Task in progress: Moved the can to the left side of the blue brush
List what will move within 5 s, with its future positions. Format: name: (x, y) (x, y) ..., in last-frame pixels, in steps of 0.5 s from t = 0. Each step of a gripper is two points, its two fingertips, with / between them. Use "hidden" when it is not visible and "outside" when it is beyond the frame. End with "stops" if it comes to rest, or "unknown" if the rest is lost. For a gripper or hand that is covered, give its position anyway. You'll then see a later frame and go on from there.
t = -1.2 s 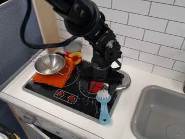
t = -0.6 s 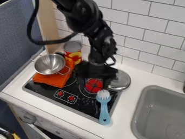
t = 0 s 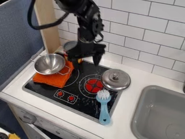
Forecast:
red and yellow peach can: (73, 53) (73, 53) (73, 53) (73, 53) (73, 53) (74, 53) (80, 58) (87, 67) (91, 76) (91, 82) (90, 86)
blue brush with white bristles: (104, 107) (104, 107) (104, 107) (104, 107) (104, 107) (104, 107) (104, 107) (104, 107) (104, 107) (105, 108) (108, 109)
black robot gripper: (77, 69)/(96, 65) (68, 56)/(86, 50) (60, 49)/(76, 42) (54, 44)/(68, 36) (53, 49)/(66, 42) (55, 52)/(68, 45) (64, 59)/(79, 53) (73, 67)/(90, 62) (77, 73)/(96, 69) (78, 75)/(98, 71) (79, 74)/(99, 70)

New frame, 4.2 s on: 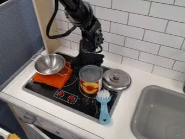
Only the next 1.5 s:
red and yellow peach can: (91, 80) (91, 84) (90, 88) (90, 92)
blue brush with white bristles: (104, 107) (106, 108) (109, 110) (111, 112)
black robot gripper: (77, 75)/(97, 71) (78, 75)/(98, 70) (79, 74)/(100, 70) (80, 73)/(101, 69)

